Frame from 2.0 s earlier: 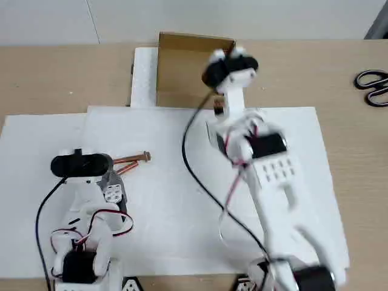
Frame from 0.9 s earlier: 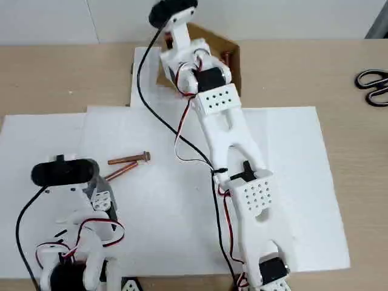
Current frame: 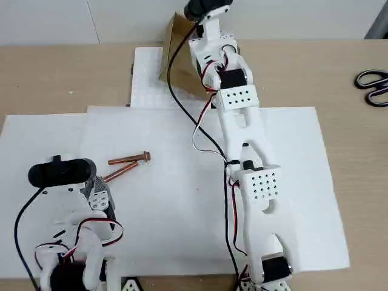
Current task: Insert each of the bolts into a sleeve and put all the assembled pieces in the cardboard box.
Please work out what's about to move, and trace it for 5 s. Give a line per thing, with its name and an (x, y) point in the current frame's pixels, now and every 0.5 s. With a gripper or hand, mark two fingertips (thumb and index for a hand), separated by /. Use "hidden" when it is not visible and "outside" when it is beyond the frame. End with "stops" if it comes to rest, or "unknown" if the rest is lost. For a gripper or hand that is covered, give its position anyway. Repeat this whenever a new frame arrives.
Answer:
cardboard box: (201, 59) (194, 67) (200, 61) stops
right gripper: (195, 40)/(215, 35) (193, 53)/(218, 46) (194, 51)/(218, 43) (217, 83)/(239, 80) (232, 108)/(253, 107) (236, 134)/(256, 126) (237, 144)/(251, 128) (239, 149)/(249, 131) (240, 149)/(247, 133) (238, 148)/(244, 135) (238, 147)/(242, 136)

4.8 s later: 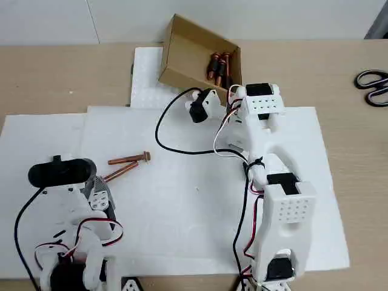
left gripper: (84, 161)/(91, 161) (84, 161)/(90, 162) (84, 161)/(90, 162) (81, 162)/(87, 162) (79, 168)/(85, 169) (62, 138)/(70, 137) (94, 137)/(106, 139) (121, 137)/(135, 142) (123, 141)/(137, 149) (125, 145)/(136, 155) (125, 147)/(134, 159)
right gripper: (238, 147)/(242, 136) (238, 146)/(242, 135) (237, 142)/(242, 132) (235, 127)/(242, 118) (241, 130)/(250, 123) (249, 159)/(259, 154) (267, 169)/(278, 167) (283, 177)/(294, 177) (287, 178)/(298, 178) (289, 181)/(299, 181) (287, 184)/(298, 184)

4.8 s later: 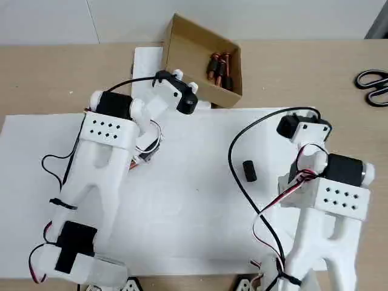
copper bolt: (130, 159) (130, 159) (130, 159) (130, 159) (130, 159) (130, 159) (130, 158) (130, 158) hidden hidden (112, 98)
left gripper: (125, 147)/(135, 159) (125, 147)/(132, 160) (126, 147)/(130, 162) (128, 149)/(131, 163) (128, 151)/(130, 163) (130, 153)/(132, 163) (132, 154)/(134, 162) (132, 148)/(134, 155) (127, 120)/(131, 126) (118, 98)/(126, 103) (107, 94)/(119, 98)
right gripper: (287, 185)/(298, 185) (288, 183)/(299, 183) (290, 181)/(300, 181) (290, 181)/(301, 181) (290, 181)/(301, 181) (290, 181)/(301, 181) (290, 181)/(301, 181) (289, 181)/(300, 181) (287, 181)/(298, 181) (282, 182)/(294, 179) (282, 177)/(296, 175)

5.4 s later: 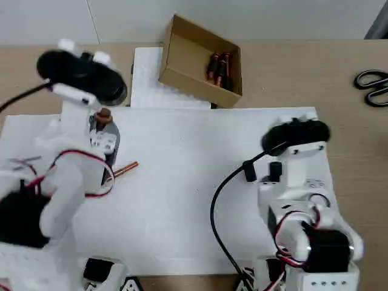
cardboard box: (201, 61) (201, 61) (201, 61) (203, 62) (215, 68) hidden hidden (173, 70) stops
copper bolt with black sleeve: (213, 66) (213, 66) (213, 66) (215, 67) (226, 72) hidden hidden hidden hidden hidden (139, 70)
copper bolt with black sleeve: (221, 72) (221, 72) (221, 72) (223, 73) (234, 75) hidden hidden hidden hidden hidden (147, 79)
copper bolt: (227, 67) (227, 67) (227, 67) (227, 67) hidden hidden hidden hidden hidden hidden (172, 76)
black sleeve: (227, 84) (227, 84) (227, 84) (230, 84) (242, 83) hidden hidden hidden hidden hidden (156, 82)
black sleeve: (275, 172) (263, 172) (242, 169) (207, 168) (193, 169) (187, 173) (187, 173) (189, 173) (189, 174) (187, 176) (190, 174)
copper bolt: (103, 121) (100, 147) (106, 158) (129, 149) (157, 147) (171, 149) (173, 152) (173, 155) (173, 156) (174, 155) (178, 160)
left gripper: (97, 118)/(110, 120) (93, 142)/(107, 144) (96, 153)/(109, 153) (113, 138)/(127, 137) (142, 139)/(156, 138) (155, 142)/(170, 141) (158, 145)/(173, 144) (158, 147)/(173, 146) (158, 147)/(173, 147) (159, 147)/(173, 146) (165, 151)/(179, 152)
right gripper: (269, 177)/(283, 175) (256, 176)/(270, 173) (236, 174)/(249, 169) (201, 173)/(213, 168) (188, 174)/(200, 169) (181, 178)/(193, 171) stops
hand on the left: outside outside (264, 17)/(251, 17) (151, 57)/(128, 63) (153, 73)/(124, 97) (132, 98)/(117, 102) (134, 98)/(120, 101) (142, 93)/(126, 98) (144, 92)/(126, 97) (141, 94)/(124, 97) (137, 58)/(126, 32)
hand on the right: outside (386, 159)/(380, 170) (296, 73)/(289, 89) (248, 66)/(255, 85) (250, 72)/(257, 90) outside outside outside outside outside (264, 73)/(275, 86)

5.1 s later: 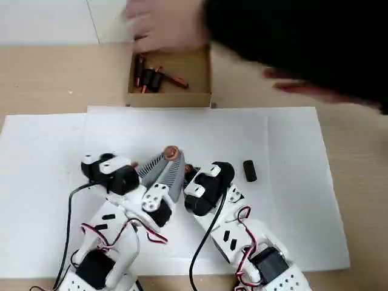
black sleeve: (190, 174) (192, 175) hidden hidden (194, 175) (194, 174) (194, 175) (203, 171) (231, 155) (243, 124) (219, 83)
copper bolt: (179, 161) (183, 167) (185, 171) (186, 173) (192, 172) (194, 171) (194, 171) (203, 168) (231, 151) (243, 121) (219, 82)
left gripper: (166, 152)/(181, 153) (172, 158)/(186, 160) (175, 163)/(188, 167) (177, 164)/(190, 169) (181, 165)/(197, 186) (181, 164)/(197, 185) (174, 156)/(193, 169) (155, 149)/(170, 154) (132, 152)/(139, 153) (126, 158)/(132, 159) (122, 158)/(128, 160)
right gripper: (185, 177)/(197, 170) (186, 177)/(197, 169) (183, 178)/(194, 170) (182, 178)/(194, 170) (188, 175)/(201, 166) (189, 173)/(202, 162) (189, 174)/(202, 164) (198, 172)/(211, 164) (224, 156)/(238, 151) (235, 124)/(249, 121) (212, 86)/(225, 82)

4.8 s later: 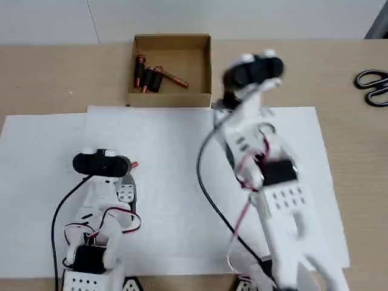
black sleeve: (230, 100) (201, 58) (189, 51) hidden hidden hidden hidden hidden (202, 73) stops
copper bolt: (230, 98) (201, 57) (189, 50) hidden hidden hidden hidden hidden (202, 77) stops
right gripper: (222, 102)/(237, 98) (196, 62)/(207, 58) (184, 54)/(195, 50) (174, 49)/(196, 42) (172, 36)/(202, 25) (195, 65)/(222, 59) (197, 92)/(221, 85) (219, 123)/(242, 117) (241, 155)/(264, 148) (244, 166)/(266, 159) (242, 173)/(263, 167)

